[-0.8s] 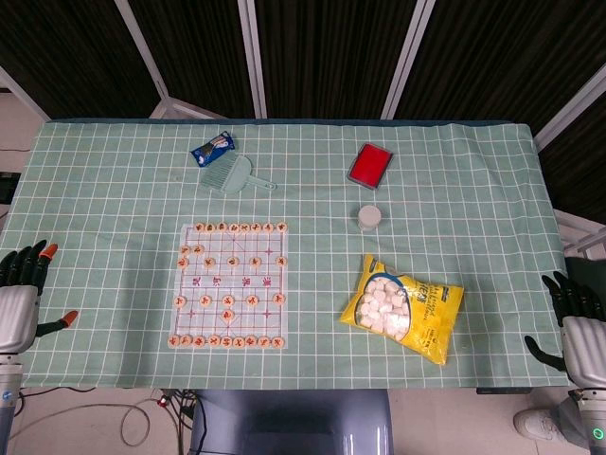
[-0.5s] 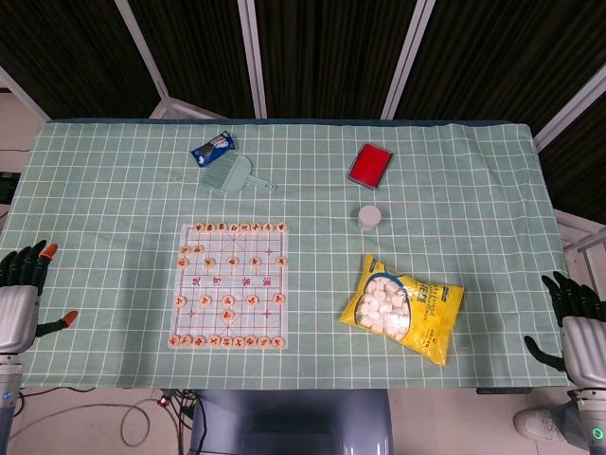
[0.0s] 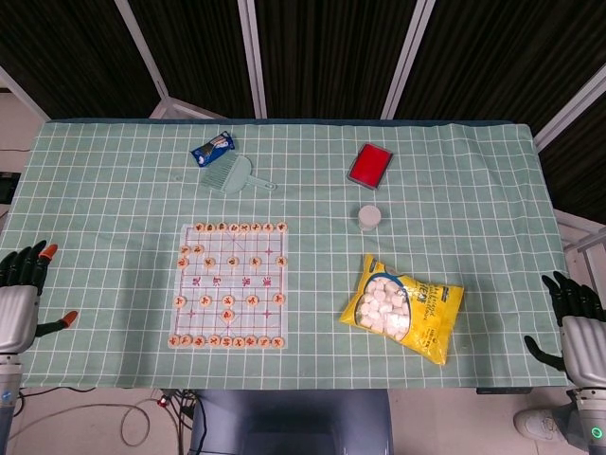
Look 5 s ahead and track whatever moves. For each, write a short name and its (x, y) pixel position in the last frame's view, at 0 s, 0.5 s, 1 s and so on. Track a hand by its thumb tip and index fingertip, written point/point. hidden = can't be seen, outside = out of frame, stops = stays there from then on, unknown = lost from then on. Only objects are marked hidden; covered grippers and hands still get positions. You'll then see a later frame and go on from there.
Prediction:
left robot hand: (76, 313)/(55, 246) (79, 312)/(62, 246) (134, 315)/(139, 265) (184, 319)/(204, 285) (209, 323)/(228, 295) (223, 322)/(239, 300) (226, 321)/(241, 302) (226, 321)/(241, 303) (226, 320)/(241, 303) (231, 319)/(245, 301) (236, 306)/(250, 286)

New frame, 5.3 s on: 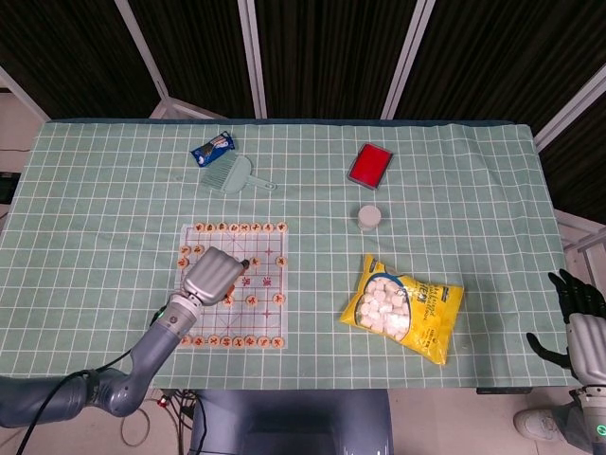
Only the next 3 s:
left robot hand: (233, 288)/(246, 266) (228, 270)/(241, 249) (231, 268)/(244, 248) (232, 267)/(245, 248) (230, 268)/(244, 245) (222, 267)/(238, 232) (210, 265)/(226, 218)

